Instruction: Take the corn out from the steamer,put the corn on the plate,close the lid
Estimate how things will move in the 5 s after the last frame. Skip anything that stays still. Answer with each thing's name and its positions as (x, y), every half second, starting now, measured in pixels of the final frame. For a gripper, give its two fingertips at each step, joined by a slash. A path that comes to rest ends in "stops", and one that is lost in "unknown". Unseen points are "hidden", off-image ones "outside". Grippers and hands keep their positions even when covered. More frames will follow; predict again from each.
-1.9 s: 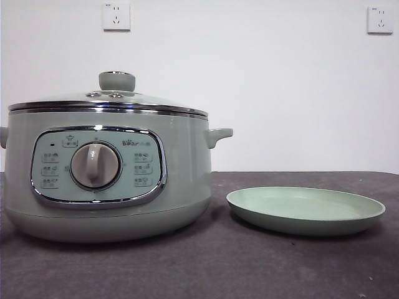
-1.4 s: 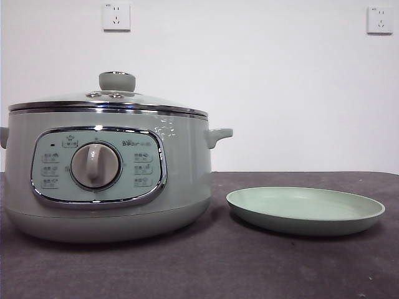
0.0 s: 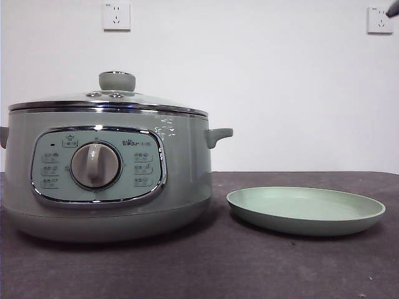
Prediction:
glass lid with knob: (109, 98) (109, 98) (109, 98) (104, 88) (97, 73) hidden hidden hidden hidden hidden hidden
left gripper: outside (66, 51)/(101, 26) (98, 78)/(134, 69) (99, 74)/(132, 72) (90, 55)/(123, 52) outside outside outside outside outside outside
right gripper: (386, 13)/(388, 16) (388, 25)/(391, 29) (387, 24)/(390, 27) (367, 14)/(370, 29) (273, 8)/(291, 41) (139, 38)/(186, 68) (100, 108)/(150, 116) (93, 153)/(146, 161) (100, 164)/(134, 170) (138, 117)/(159, 116) (197, 56)/(218, 47)

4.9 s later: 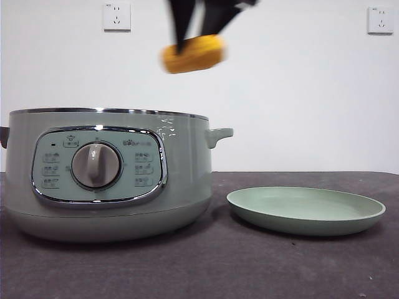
glass lid with knob: hidden (49, 1) (50, 1) (50, 1) (51, 4) (53, 9) (77, 40) (102, 79) (109, 95) (110, 98) (110, 98)
yellow corn cob: (193, 54) (279, 62) (300, 140) (303, 191) (307, 201) (314, 202) stops
left gripper: outside outside outside outside outside outside (65, 18)/(100, 15) (96, 61)/(130, 59) (105, 85)/(137, 82) (100, 70)/(136, 64) (85, 29)/(127, 16)
right gripper: (180, 53)/(201, 45) (263, 67)/(283, 56) (284, 145)/(304, 135) (288, 193)/(308, 186) (287, 199)/(322, 193) (286, 192)/(344, 188) (291, 99)/(349, 102) (312, 37)/(372, 49) (318, 30)/(379, 42) (316, 29)/(377, 41) (312, 26)/(371, 37)

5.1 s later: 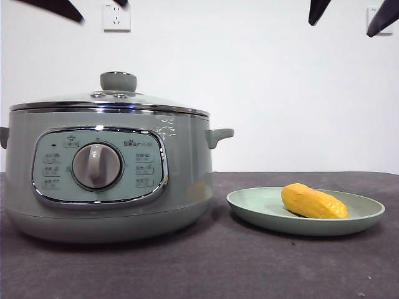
right gripper: (312, 25)/(370, 36) (347, 2)/(379, 14) (379, 26)/(393, 40) (391, 43)/(398, 57) (391, 44)/(398, 57) (391, 44)/(398, 57) (391, 44)/(398, 57) (391, 44)/(398, 57) (391, 44)/(398, 57) outside outside

